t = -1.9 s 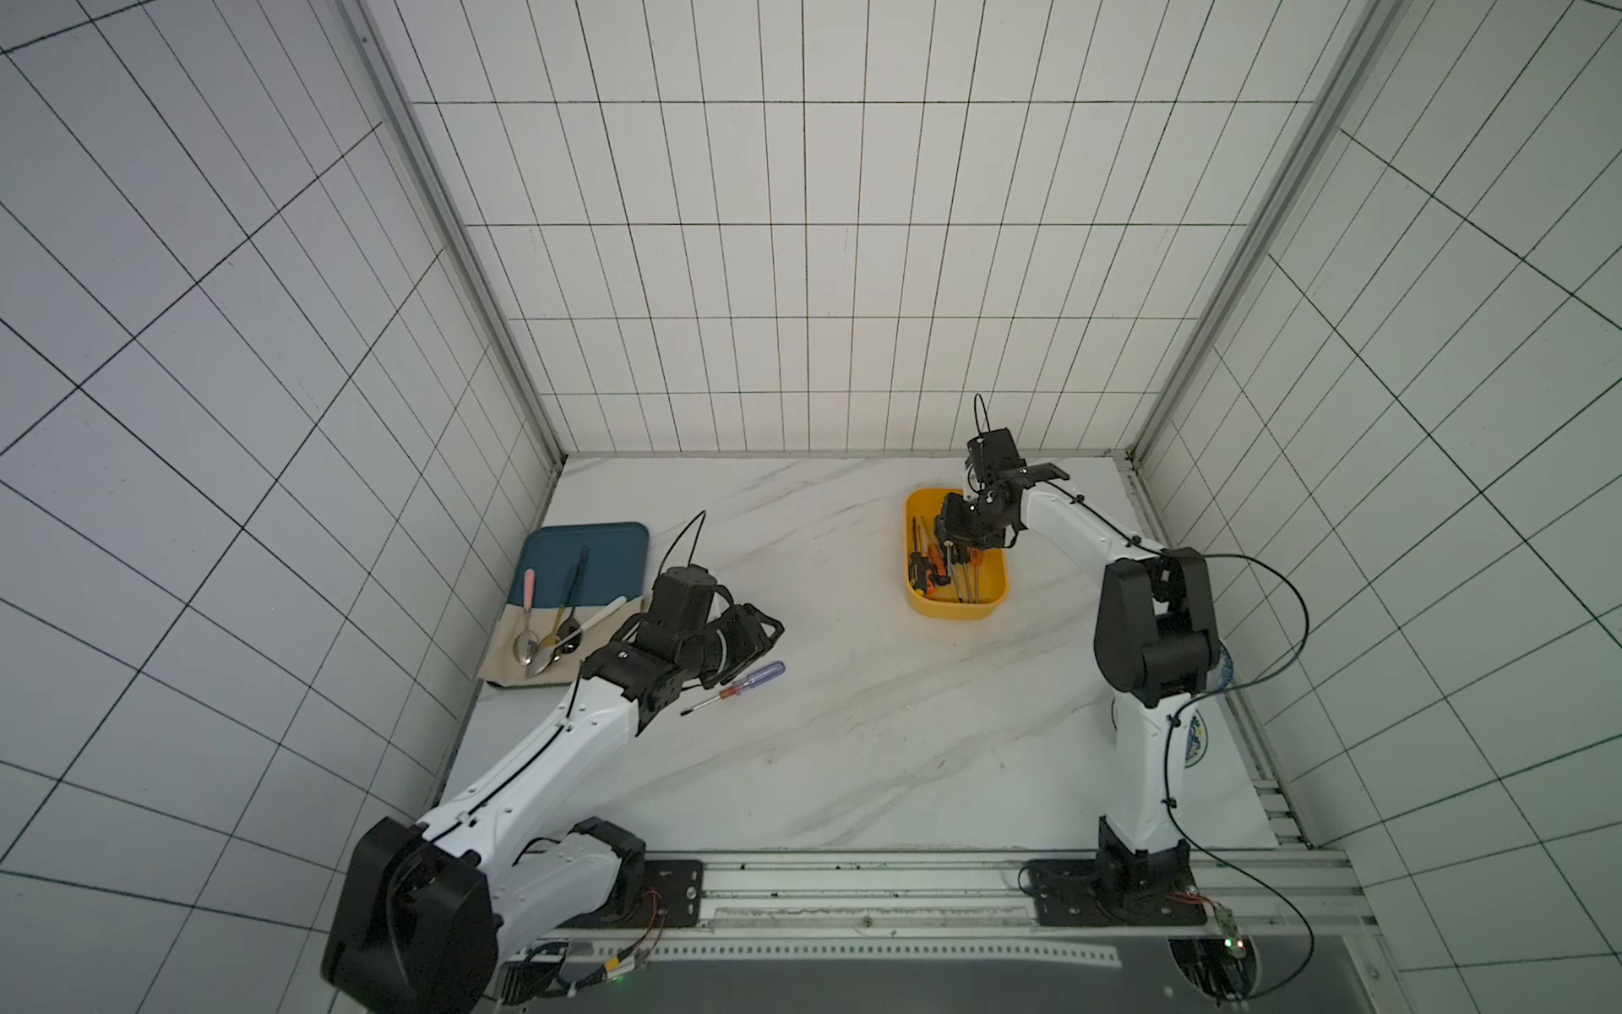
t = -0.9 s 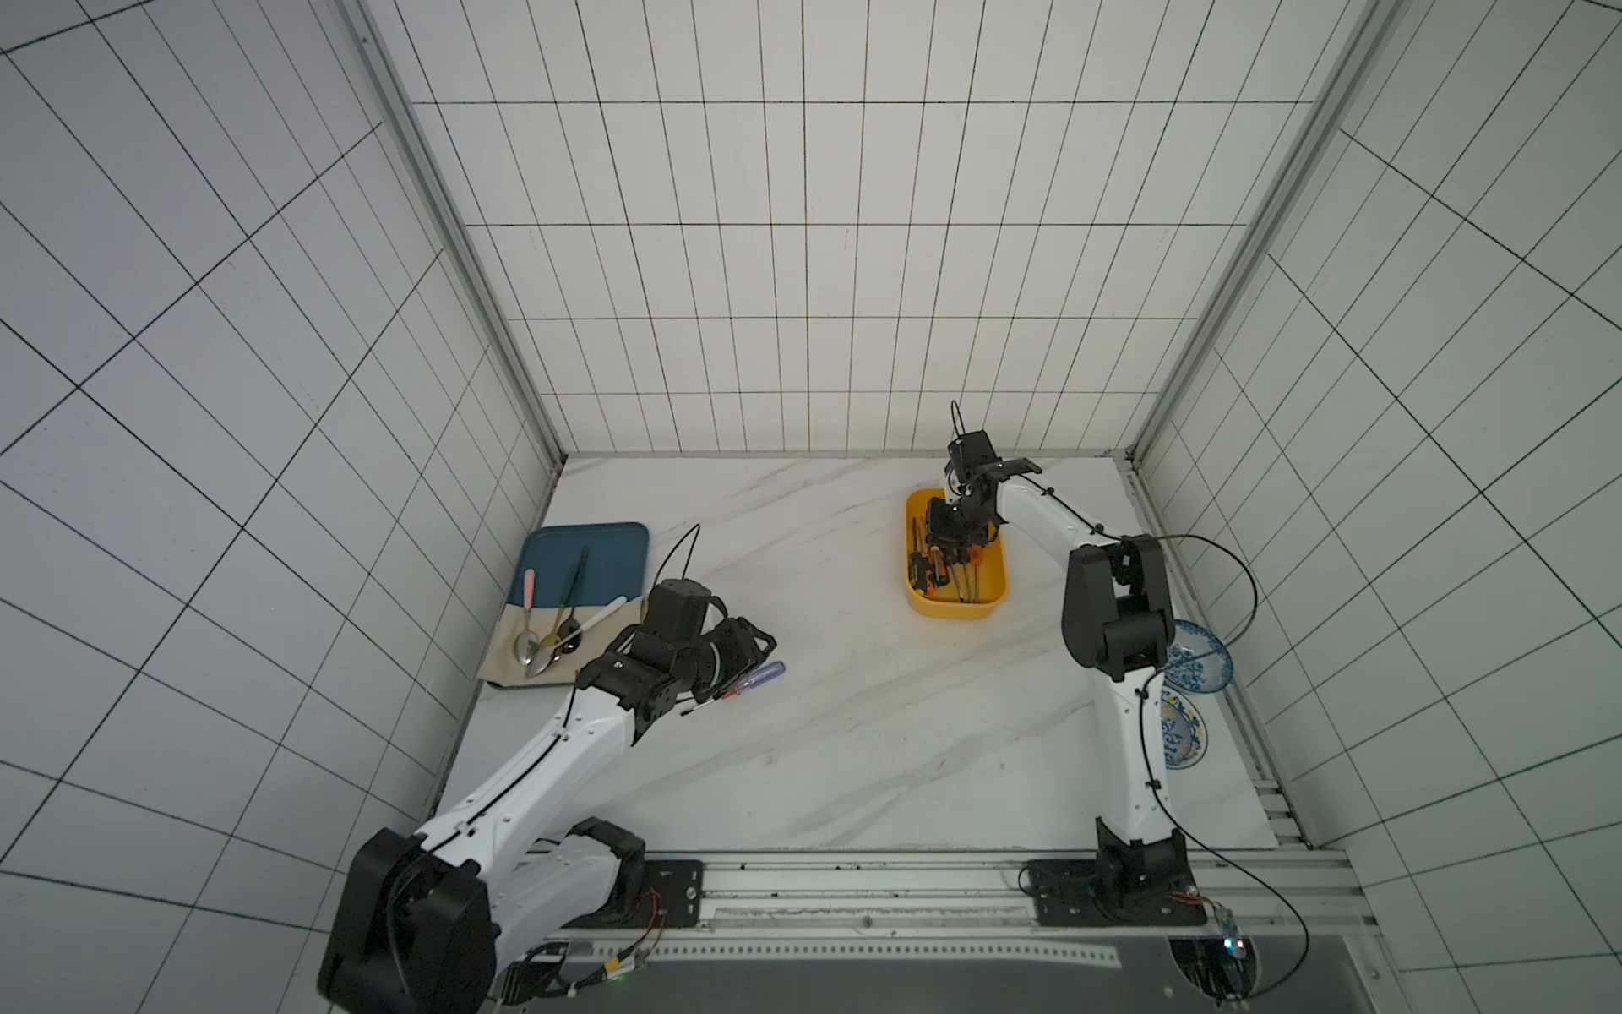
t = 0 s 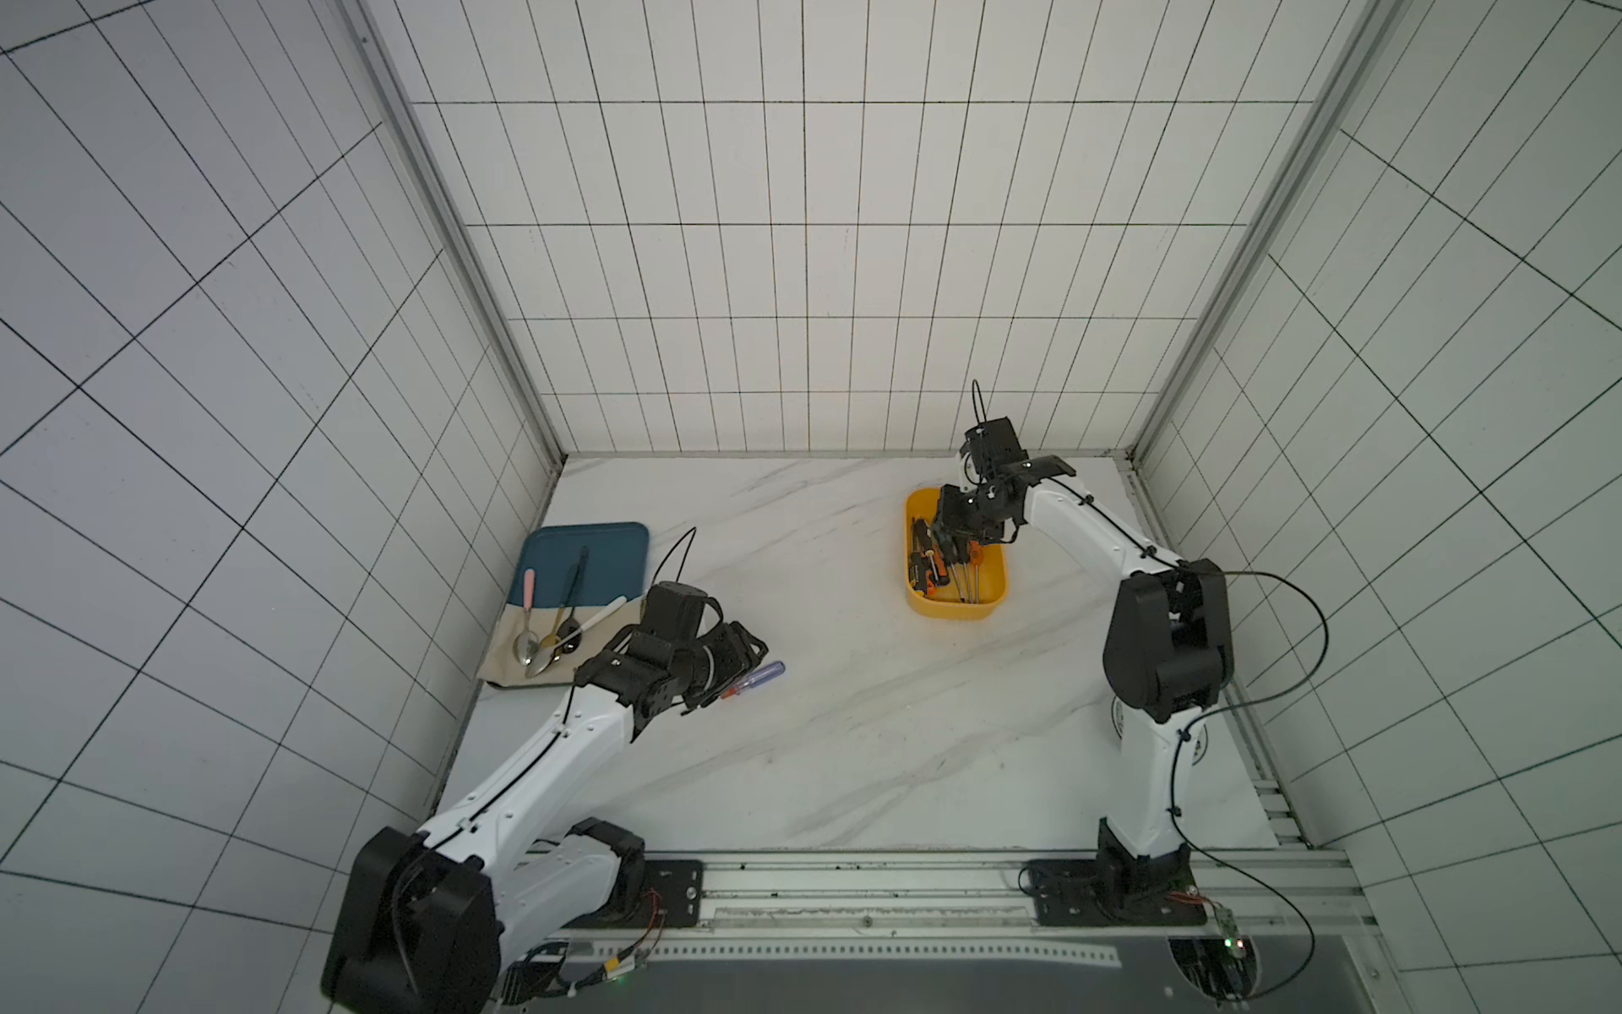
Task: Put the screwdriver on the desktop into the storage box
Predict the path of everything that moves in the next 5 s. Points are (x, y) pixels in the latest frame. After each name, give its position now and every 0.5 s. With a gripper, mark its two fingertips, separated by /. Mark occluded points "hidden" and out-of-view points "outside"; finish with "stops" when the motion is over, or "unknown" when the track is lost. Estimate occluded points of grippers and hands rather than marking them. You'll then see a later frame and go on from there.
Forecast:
blue and red screwdriver: (740, 687) (740, 687) (740, 687) (741, 688) (758, 698) (765, 705) stops
robot's left gripper: (736, 672)/(765, 649) (726, 675)/(758, 653) (721, 674)/(756, 655) (732, 679)/(767, 664) (749, 695)/(784, 685) (760, 695)/(786, 691) (761, 698)/(784, 695) (762, 705)/(781, 704) stops
robot's right gripper: (934, 524)/(951, 528) (948, 558)/(967, 562) (920, 605)/(939, 607) (926, 619)/(945, 622) stops

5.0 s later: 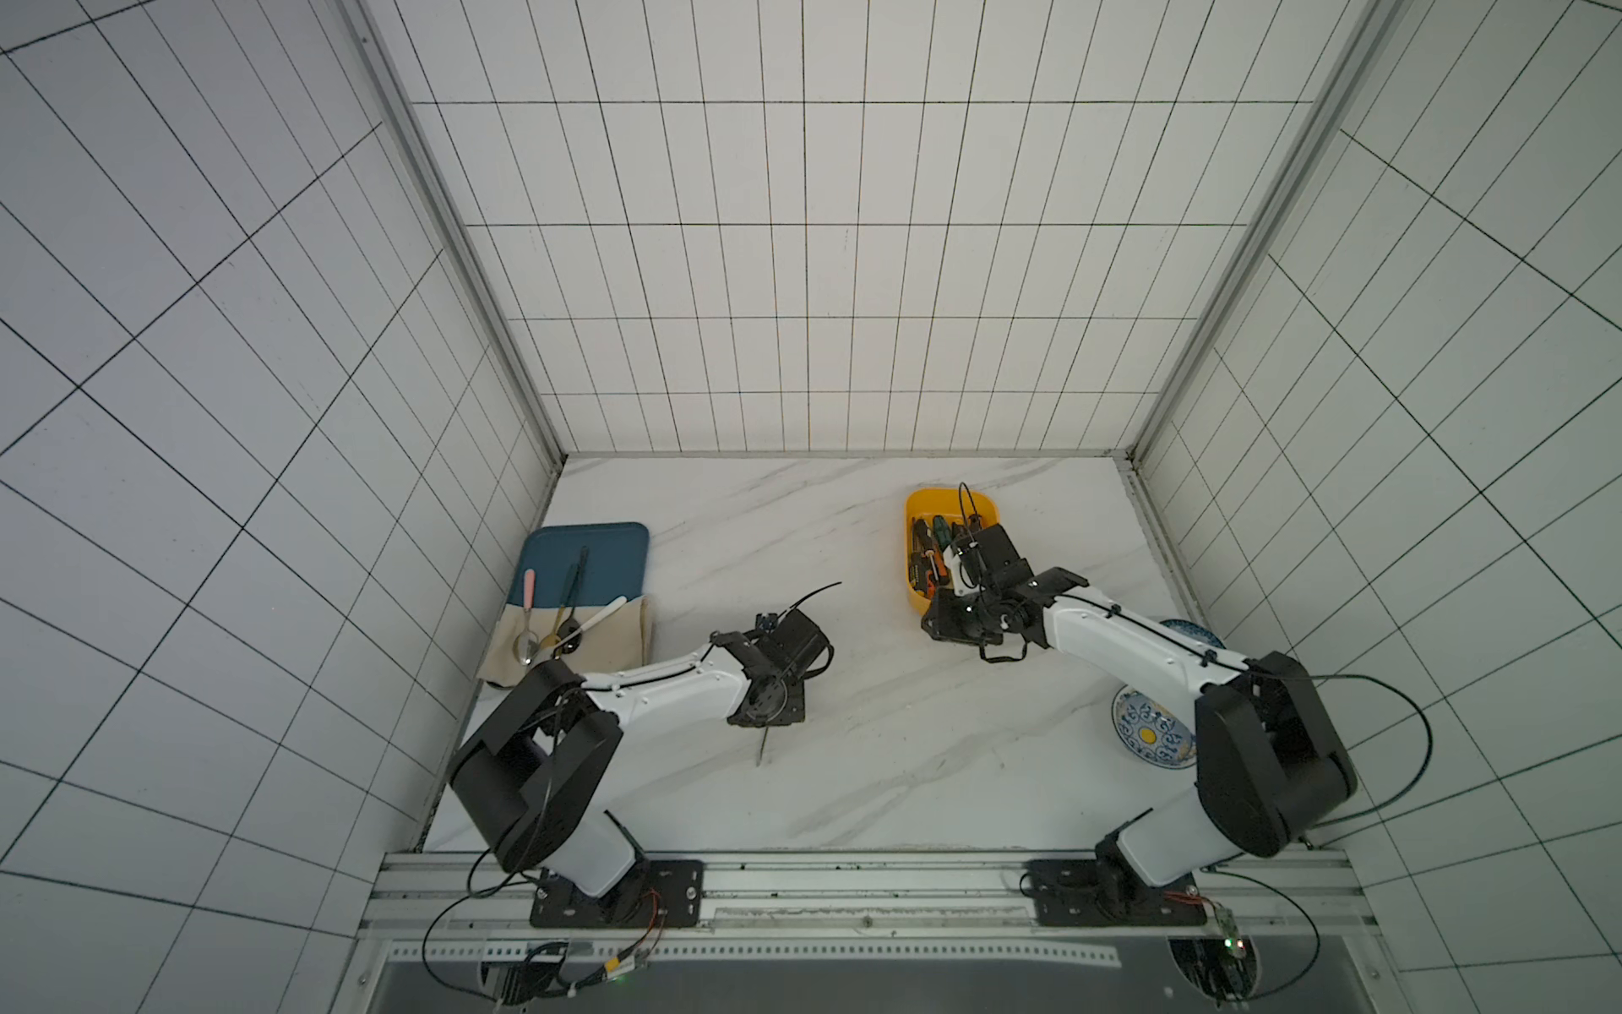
blue and red screwdriver: (770, 707) (783, 687) (810, 649) (837, 624) (846, 626) (858, 626) (895, 590) (939, 555) (970, 549) stops
robot's left gripper: (768, 709)/(779, 708) (783, 686)/(795, 686) (817, 642)/(828, 640) (836, 633)/(845, 631) (844, 635)/(853, 633) (836, 635)/(854, 631) (790, 641)/(814, 632) (772, 654)/(796, 644) (767, 659)/(792, 649) stops
robot's right gripper: (921, 625)/(940, 628) (913, 620)/(936, 625) (871, 605)/(888, 612) (839, 606)/(853, 612) (837, 604)/(844, 608) (838, 604)/(843, 607) (892, 565)/(899, 569) (953, 520)/(962, 524) (978, 529)/(988, 531) (972, 540)/(987, 542) (974, 527)/(995, 531)

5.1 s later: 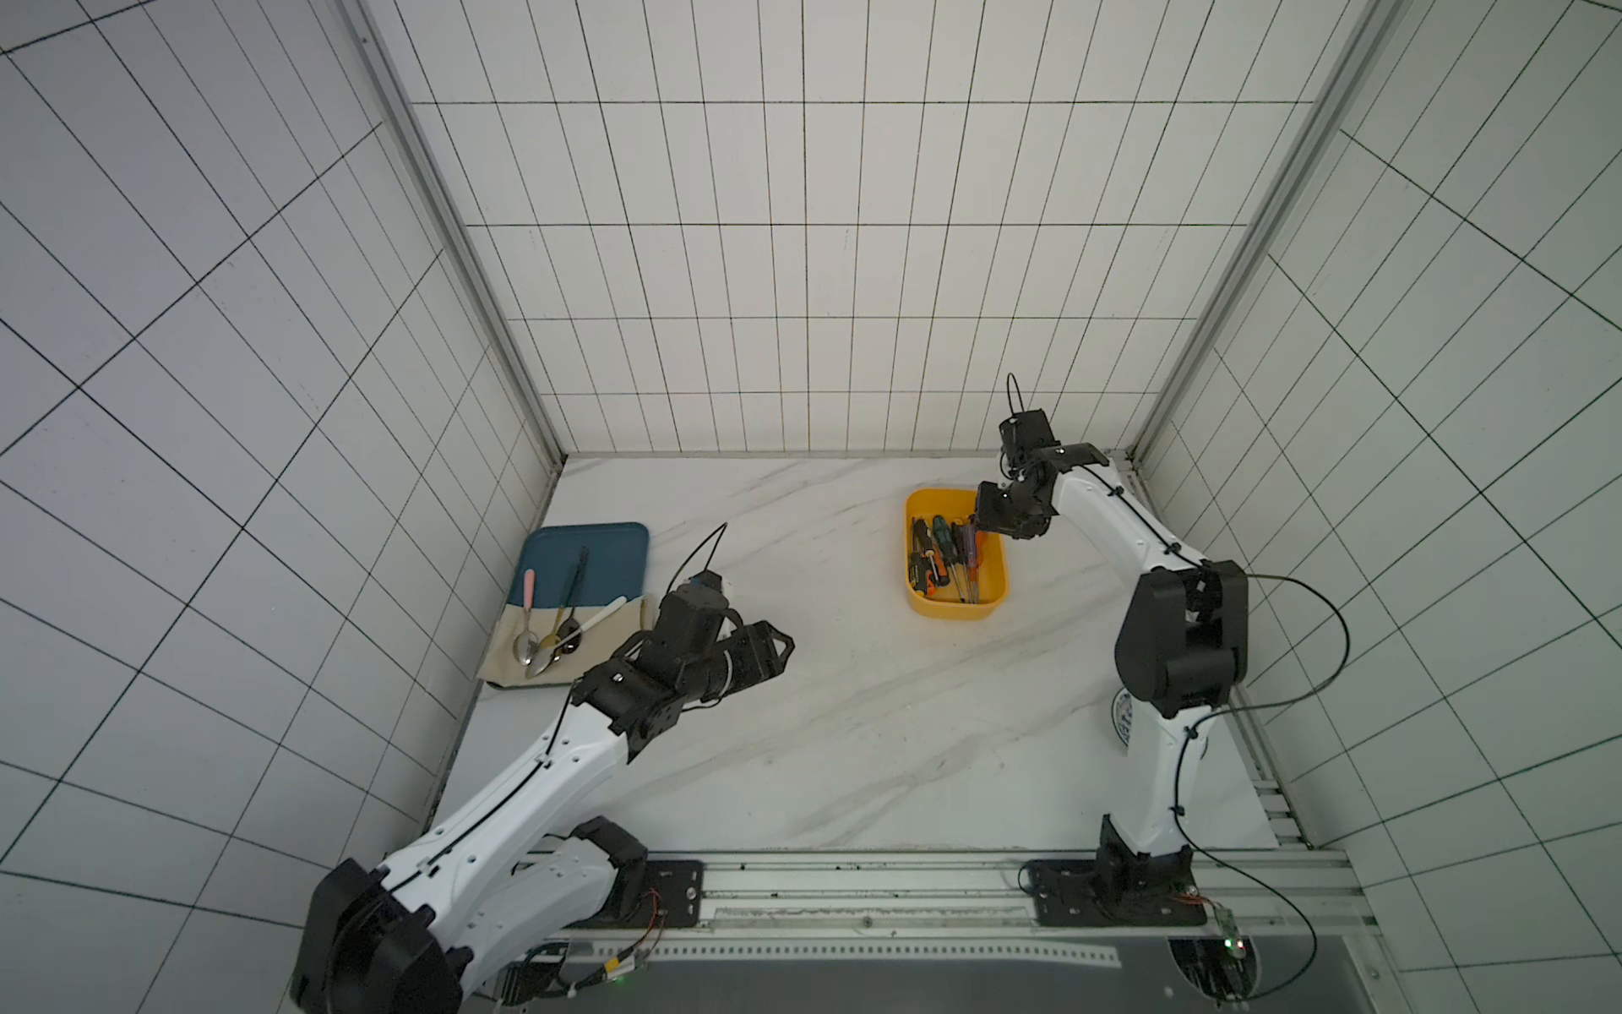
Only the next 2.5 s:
robot's left gripper: (754, 659)/(791, 643) (712, 599)/(768, 574) (609, 595)/(668, 568) (601, 589)/(660, 572) stops
robot's right gripper: (978, 523)/(1002, 528) (1003, 543)/(1066, 557) (1073, 585)/(1140, 604) stops

